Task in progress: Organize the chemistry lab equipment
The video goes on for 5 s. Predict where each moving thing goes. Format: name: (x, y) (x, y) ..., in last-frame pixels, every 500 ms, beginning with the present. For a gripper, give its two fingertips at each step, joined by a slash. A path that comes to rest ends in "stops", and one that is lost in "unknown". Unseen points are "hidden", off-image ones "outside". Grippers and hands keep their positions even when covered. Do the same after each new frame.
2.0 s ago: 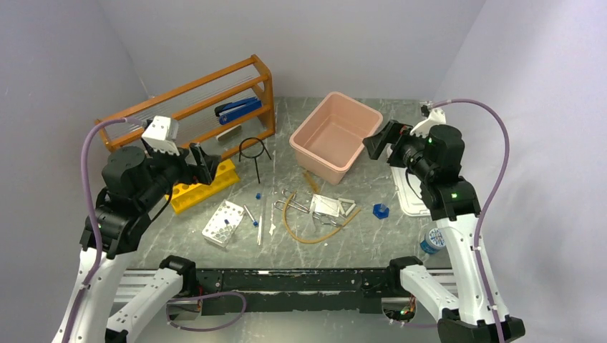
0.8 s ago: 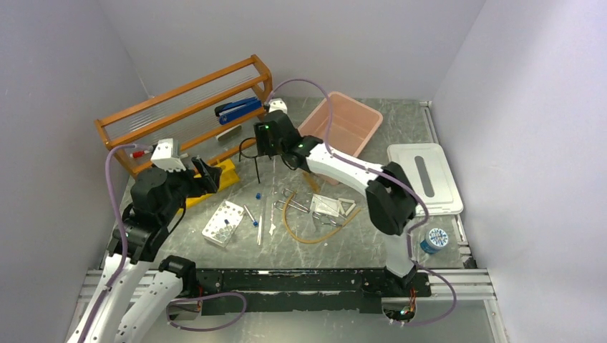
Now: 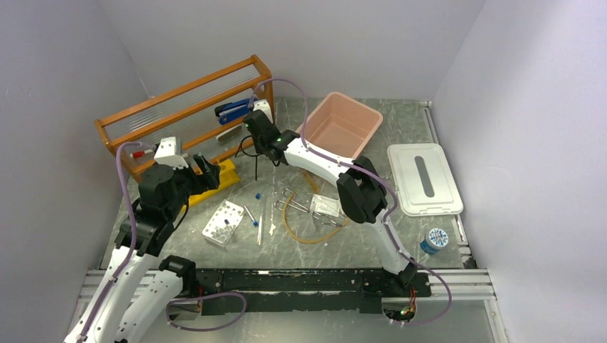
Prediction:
black wire tripod stand: (252, 153) (253, 152) (277, 121) (334, 107) (331, 122) (336, 111) (351, 117) (345, 126) (345, 122) stops
robot's left gripper: (194, 169)/(218, 166) (193, 169)/(218, 165) (202, 161)/(225, 160) (214, 152)/(237, 154) (216, 155)/(238, 157) stops
robot's right gripper: (262, 143)/(264, 143) (262, 142)/(264, 141) (286, 109)/(289, 109) (349, 102)/(351, 102) (344, 123)/(346, 123) (352, 101)/(354, 101) (362, 119)/(364, 119) (358, 124)/(360, 125) (358, 122)/(360, 123) (347, 120)/(354, 123) (347, 101)/(362, 107)

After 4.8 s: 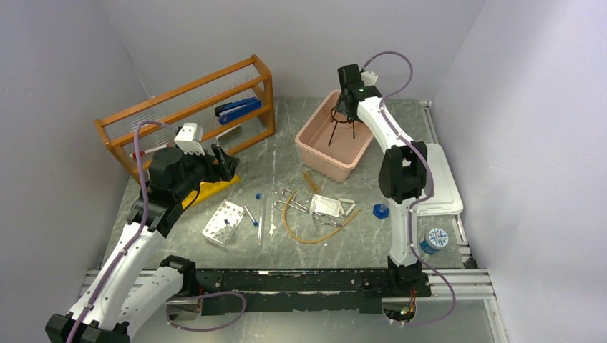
graduated cylinder with blue base: (383, 206) (383, 206) (383, 206) (383, 206) (381, 202) (364, 180) (324, 186) (300, 196) (297, 196) (300, 190) (302, 183)
robot's left gripper: (216, 157)/(238, 159) (215, 156)/(239, 159) (221, 158)/(246, 163) (230, 160)/(252, 167) (231, 161)/(253, 167) (246, 162)/(264, 166) (289, 174)/(304, 185) (293, 183)/(303, 193) (298, 195)/(300, 198) (300, 192)/(302, 195) (304, 177)/(307, 180)
robot's right gripper: (344, 111)/(358, 118) (361, 120)/(378, 127) (388, 162)/(408, 173) (396, 183)/(407, 193) (393, 187)/(397, 191) (372, 164)/(377, 166) (330, 167)/(334, 168) (304, 174)/(306, 174) (300, 173)/(302, 173) (300, 165)/(310, 165) (299, 163)/(306, 165)

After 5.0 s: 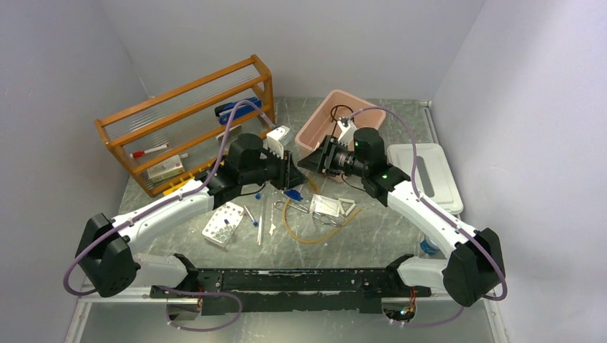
graduated cylinder with blue base: (303, 183) (320, 155) (333, 140) (338, 148) (342, 154) (338, 151) hidden (338, 151) stops
robot's left gripper: (304, 177)/(307, 180) (292, 171)/(307, 178) (271, 155)/(290, 166) (270, 164)/(288, 175) (268, 164)/(287, 174) (268, 164)/(287, 174) (263, 163)/(282, 171) (217, 142)/(244, 145) (204, 143)/(237, 145) (187, 146)/(221, 144) (187, 148)/(221, 147)
robot's right gripper: (299, 163)/(306, 165) (305, 157)/(309, 158) (347, 118)/(352, 120) (346, 140)/(350, 142) (347, 140)/(352, 144) (346, 140)/(353, 144) (345, 124)/(357, 128) (300, 159)/(314, 160) (263, 207)/(276, 204) (257, 209)/(268, 207) (261, 207)/(269, 206)

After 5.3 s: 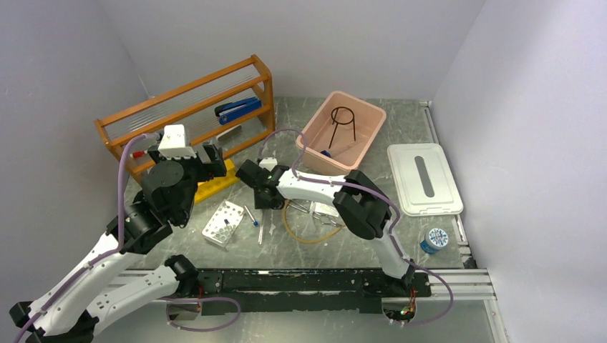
long clear glass test tube: (262, 221) (269, 211) (284, 170) (284, 158) (281, 154) (275, 151) (265, 138) (226, 146) (219, 151) (218, 156) (221, 162)
robot's left gripper: (187, 149)/(221, 147) (198, 154)/(230, 152) (245, 166)/(270, 172) (282, 177)/(286, 179) (278, 176)/(281, 178) (274, 177)/(280, 181) (217, 134)/(242, 138) (156, 108)/(187, 106) (141, 108)/(175, 105) (142, 111)/(176, 109) (146, 114)/(180, 112)
robot's right gripper: (262, 207)/(268, 206) (267, 202)/(272, 202) (285, 161)/(289, 162) (280, 148)/(284, 148) (279, 149)/(288, 150) (278, 151)/(282, 152) (267, 132)/(271, 131) (220, 134)/(224, 131) (211, 145)/(214, 142) (211, 151)/(214, 147) (214, 159)/(217, 155)

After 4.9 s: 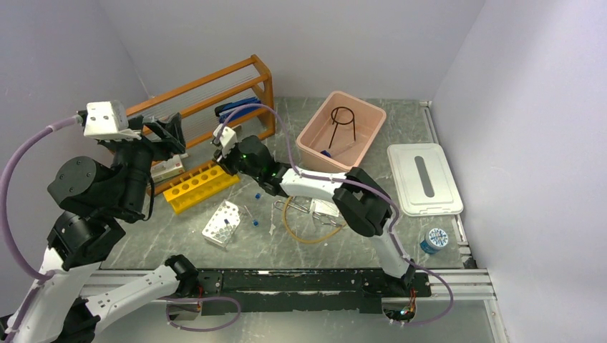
small blue-capped tube: (251, 216) (251, 216) (251, 216) (251, 216) (251, 216) (251, 216) hidden hidden hidden (282, 172) (281, 170)
robot's left gripper: (146, 114)/(180, 112) (151, 114)/(185, 112) (153, 115)/(187, 113) (160, 118)/(196, 117) (202, 161)/(232, 162) (197, 169)/(226, 166) (185, 161)/(215, 155) (185, 157)/(216, 152) (209, 155)/(239, 153) (254, 162)/(274, 162) (272, 168)/(280, 168)
robot's right gripper: (214, 158)/(217, 155) (217, 158)/(220, 155) (215, 162)/(222, 154) (219, 159)/(232, 146) (260, 187)/(276, 181) (250, 221)/(263, 216) (251, 219)/(258, 216) (256, 218)/(258, 217) (272, 206)/(274, 205) (284, 178)/(286, 177) (282, 180)/(283, 178)

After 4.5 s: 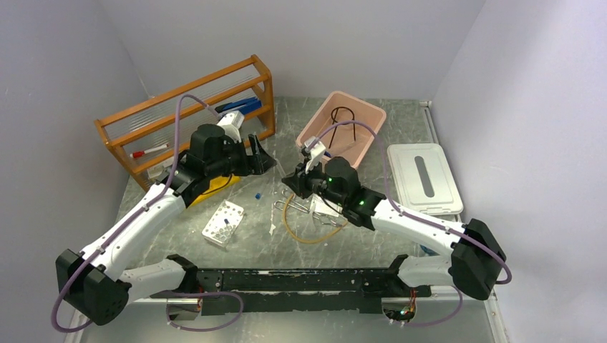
small blue-capped tube: (282, 172) (281, 170) (281, 168) (281, 159) (280, 145) (280, 140) (282, 144) (282, 164) (284, 177) stops
robot's left gripper: (256, 162)/(275, 162) (273, 169)/(280, 168) (277, 168)/(278, 168) (273, 145)/(274, 145) (272, 136)/(272, 136) (271, 136)/(271, 135) (258, 138)/(272, 141) (271, 165)/(278, 175) (284, 187)/(285, 190) stops
robot's right gripper: (284, 178)/(285, 177) (282, 180)/(283, 178) (277, 184)/(286, 174) (290, 158)/(302, 159) (289, 140)/(290, 142) (284, 140)/(284, 140) (290, 135)/(291, 135) (287, 161)/(289, 160) (284, 173)/(285, 172) (282, 171)/(283, 170) (281, 170)/(288, 166)

